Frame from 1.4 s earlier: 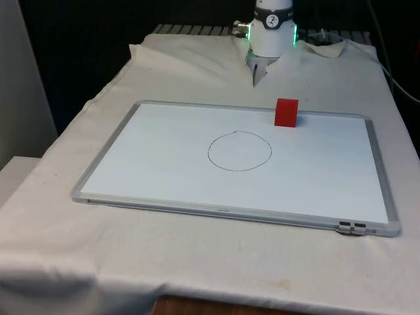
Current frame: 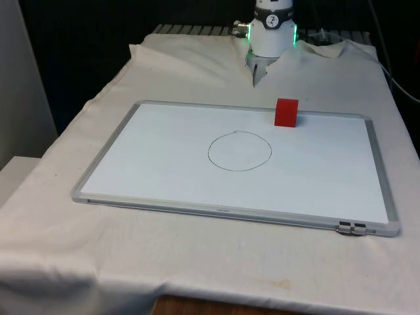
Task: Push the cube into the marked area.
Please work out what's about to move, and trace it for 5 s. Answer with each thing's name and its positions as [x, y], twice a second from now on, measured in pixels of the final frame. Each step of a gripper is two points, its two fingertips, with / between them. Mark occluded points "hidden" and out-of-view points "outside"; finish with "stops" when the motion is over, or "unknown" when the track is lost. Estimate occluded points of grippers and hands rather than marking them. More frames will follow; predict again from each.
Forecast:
black gripper: outside [277, 11]/[280, 11] [291, 24]/[294, 24] [296, 49]/[299, 49] [301, 62]/[304, 62] [303, 76]/[306, 76] [299, 91]/[303, 91] [296, 107]/[299, 107] [295, 113]/[298, 113] [292, 108]/[295, 108] [291, 110]/[294, 110]

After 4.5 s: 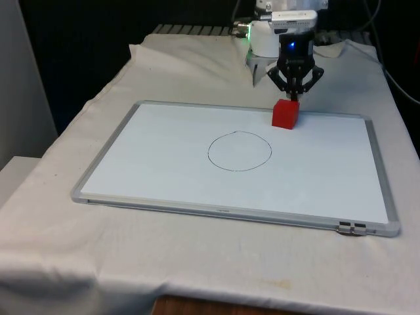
red cube: [285, 114] [285, 115] [276, 119] [276, 123] [271, 125] [262, 128] [252, 131] [242, 134] [237, 137] stops
black gripper: [292, 108]/[295, 108] [291, 110]/[294, 110] [281, 114]/[284, 114] [285, 116]/[288, 117] [282, 120]/[285, 121] [273, 123]/[276, 124] [262, 125]/[266, 126] [250, 125]/[253, 126] [250, 126]/[253, 127] [256, 115]/[260, 116] [257, 103]/[261, 103]

